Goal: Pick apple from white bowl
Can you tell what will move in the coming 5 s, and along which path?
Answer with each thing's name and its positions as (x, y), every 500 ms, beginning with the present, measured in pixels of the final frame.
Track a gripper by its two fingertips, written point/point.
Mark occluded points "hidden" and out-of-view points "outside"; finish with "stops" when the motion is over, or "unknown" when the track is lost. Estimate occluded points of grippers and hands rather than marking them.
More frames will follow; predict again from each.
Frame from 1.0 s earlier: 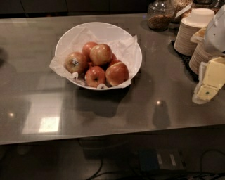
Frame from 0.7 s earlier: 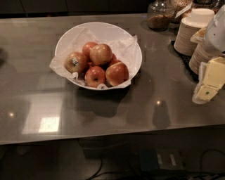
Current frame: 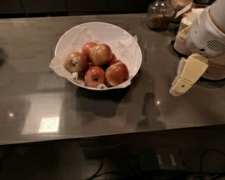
robot gripper with yellow fingers: (173, 92)/(179, 36) (159, 89)/(165, 39) (150, 89)/(156, 42) (143, 90)/(150, 45) (137, 92)/(143, 49) (128, 87)/(135, 51) (120, 82)/(126, 54) (115, 81)/(123, 53) (117, 86)/(128, 46) (112, 84)/(122, 51) (110, 84)/(120, 53)

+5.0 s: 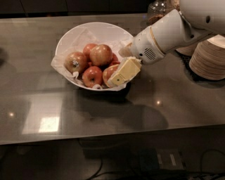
red-yellow apple: (114, 76) (114, 76) (114, 76) (114, 76) (114, 76) (113, 77) (113, 77) (113, 75) (115, 68) (121, 55) (128, 42)
robot gripper with yellow fingers: (110, 84)/(120, 53) (108, 84)/(117, 58) (108, 85)/(116, 60) (108, 85)/(116, 61) (108, 85)/(116, 61) (108, 84)/(114, 65) (108, 83)/(113, 66) (108, 81)/(113, 64) (110, 73)/(115, 56) (117, 62)/(121, 42) (124, 50)/(127, 29)

